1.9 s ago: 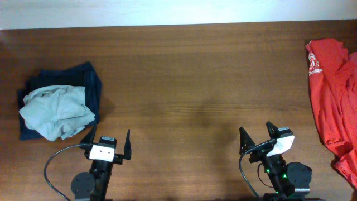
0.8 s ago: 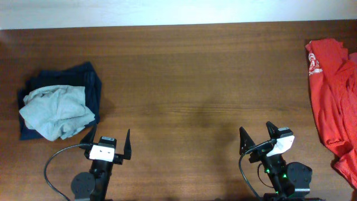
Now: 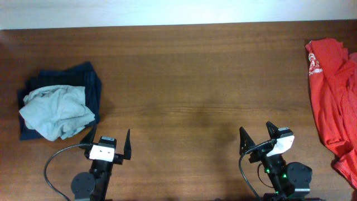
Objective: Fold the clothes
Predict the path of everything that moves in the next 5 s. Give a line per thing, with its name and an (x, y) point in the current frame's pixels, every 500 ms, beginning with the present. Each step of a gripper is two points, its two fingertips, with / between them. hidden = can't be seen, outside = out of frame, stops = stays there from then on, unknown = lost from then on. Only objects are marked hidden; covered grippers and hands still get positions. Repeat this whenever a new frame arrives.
robot's left gripper: (95, 125)/(126, 130) (95, 125)/(126, 130) (95, 125)/(126, 130) (95, 125)/(126, 130) (95, 125)/(126, 130) (100, 124)/(130, 131) (109, 126)/(137, 133) (101, 117)/(130, 121) (107, 109)/(134, 111) (107, 112)/(133, 112) (108, 116)/(134, 115)
robot's right gripper: (242, 128)/(267, 123) (242, 128)/(267, 123) (242, 128)/(267, 123) (242, 128)/(267, 123) (242, 128)/(267, 123) (236, 131)/(260, 123) (233, 134)/(256, 124) (241, 110)/(265, 107) (264, 96)/(289, 108) (333, 117)/(346, 144) outside

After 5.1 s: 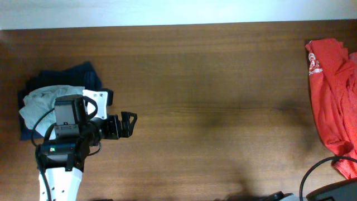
orange-red soccer T-shirt: (334, 92) (334, 92) (334, 92) (334, 92) (331, 91) (325, 87) (325, 87) (324, 87) (321, 86) stops
red shirt with white lettering and number: (349, 134) (349, 134) (349, 134) (349, 134) (341, 123) (322, 95) (313, 106) (316, 115) (306, 109) (306, 114) (312, 131)
robot's right gripper: outside outside outside outside outside (338, 73)/(338, 73) outside outside (278, 80)/(278, 80) outside (341, 78)/(356, 96)

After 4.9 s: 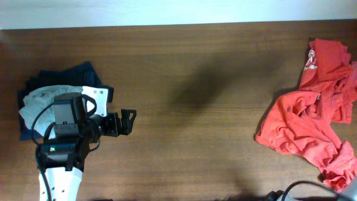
orange-red soccer T-shirt: (319, 85) (319, 85) (319, 85) (302, 87) (215, 95) (181, 107) (181, 107) (181, 107) (181, 107) (180, 107) (174, 103)
red shirt with white lettering and number: (312, 131) (312, 131) (312, 131) (315, 128) (330, 113) (330, 113) (330, 113) (335, 112) (338, 116) stops
robot's left gripper: (107, 110)/(133, 112) (106, 110)/(133, 111) (106, 110)/(133, 111) (106, 108)/(133, 109) (105, 104)/(132, 106) (106, 105)/(132, 107) (105, 105)/(132, 107) (105, 105)/(132, 107) (119, 100)/(145, 107) (154, 90)/(168, 99) (138, 58)/(138, 58)
robot's right gripper: outside (307, 82)/(319, 96) (303, 90)/(311, 101) (326, 64)/(327, 64) (204, 60)/(205, 60) (257, 74)/(259, 74) (296, 128)/(296, 128) (336, 134)/(336, 135) (254, 85)/(262, 91) (226, 95)/(237, 98) (228, 96)/(239, 99)

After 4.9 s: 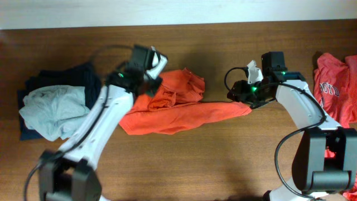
orange-red soccer T-shirt: (176, 106) (166, 93) (152, 82) (124, 81) (117, 79) (100, 83) (100, 85) (104, 86) (119, 83) (141, 75) (147, 69)
robot's left gripper: (148, 77)/(148, 77) (115, 44)/(115, 44) (66, 6)/(66, 6) outside outside outside outside outside outside outside outside
robot's right gripper: (228, 96)/(238, 99) (228, 98)/(238, 100) (226, 99)/(237, 101) (206, 102)/(216, 99) (192, 92)/(197, 88) (170, 112)/(167, 99) (144, 111)/(143, 94) (167, 91)/(163, 74) (156, 91)/(154, 76) (160, 82)/(160, 79) (208, 45)/(208, 45)

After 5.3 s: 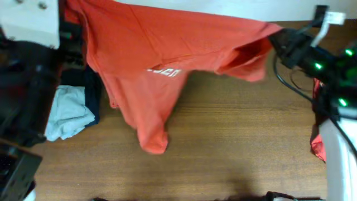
orange-red soccer T-shirt: (162, 59) (181, 96) (189, 89) (197, 83) (197, 88) (194, 97) (194, 97) (189, 95) (180, 93) stops
robot's left gripper: outside (66, 45)/(66, 45) (57, 80)/(57, 80) (119, 22)/(119, 22) (113, 22)/(135, 26) (116, 49)/(144, 55) (144, 107)/(152, 108) (138, 105)/(138, 105) (106, 87)/(110, 86) (110, 77)/(119, 77) (132, 97)/(141, 100)
robot's right gripper: (265, 30)/(265, 30) (297, 73)/(297, 73) (323, 90)/(323, 90) (293, 58)/(293, 59) (267, 43)/(282, 47) (259, 59)/(277, 65) (254, 63)/(272, 68) (255, 64)/(274, 68) (246, 94)/(265, 99) (250, 101)/(270, 108) (252, 97)/(260, 100)

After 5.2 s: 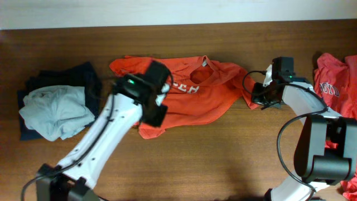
robot's left gripper: (147, 116)/(155, 120) (155, 131)/(169, 136) (157, 131)/(163, 133) (172, 106)/(172, 106) (182, 102)/(192, 109) (144, 101)/(160, 106) (125, 104)/(143, 107) (123, 116)/(141, 118) (116, 120)/(133, 121) (124, 121)/(132, 121) (123, 115)/(123, 115)
robot's right gripper: (254, 98)/(257, 99) (246, 100)/(264, 107) (246, 100)/(264, 107) (246, 101)/(264, 108) (238, 99)/(255, 106) (212, 107)/(228, 108) (198, 117)/(208, 116) (198, 112)/(198, 112) stops

